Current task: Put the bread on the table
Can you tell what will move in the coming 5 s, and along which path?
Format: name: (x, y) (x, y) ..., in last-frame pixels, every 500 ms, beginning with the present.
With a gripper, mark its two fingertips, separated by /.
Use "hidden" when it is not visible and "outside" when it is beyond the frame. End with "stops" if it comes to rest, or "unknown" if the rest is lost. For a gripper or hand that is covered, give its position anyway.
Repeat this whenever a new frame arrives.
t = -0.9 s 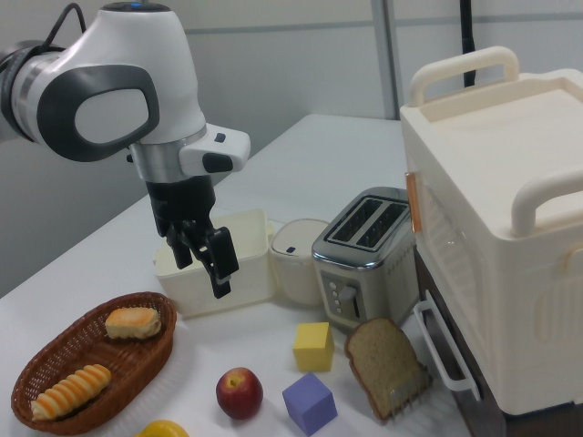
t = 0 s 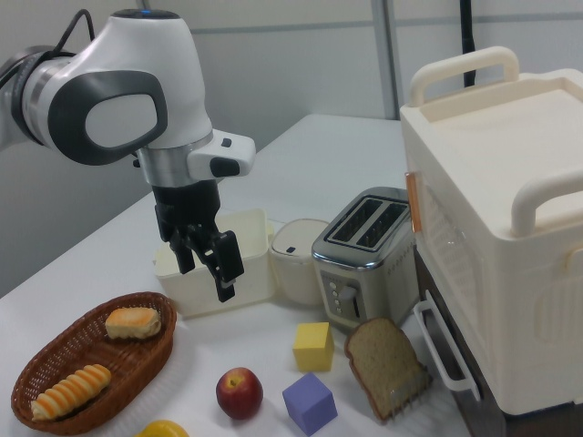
gripper: (226, 297)/(190, 272) (213, 300)/(177, 277) (210, 300)/(173, 279) (197, 298)/(160, 280) (127, 311)/(94, 295) (99, 347)/(67, 336) (85, 361)/(53, 352) (77, 353)/(48, 343) (82, 350)/(65, 329) (66, 374)/(45, 357) (67, 379)/(44, 366)

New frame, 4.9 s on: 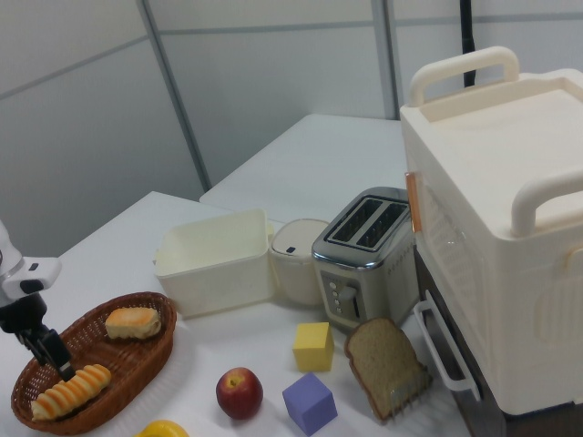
long striped bread roll: (71, 392) (71, 392) (71, 392) (72, 389) (73, 384) (77, 377) (106, 353) (141, 333) (182, 317) (204, 346) (213, 375)
gripper: (68, 376)/(46, 362) (67, 393)/(44, 382) (67, 392)/(43, 382) (69, 399)/(46, 390) (73, 404)/(58, 398) (72, 384)/(69, 383) (98, 363)/(95, 361) (137, 332)/(134, 330) (174, 321)/(171, 319) (211, 328)/(206, 323) (227, 328)/(209, 311)

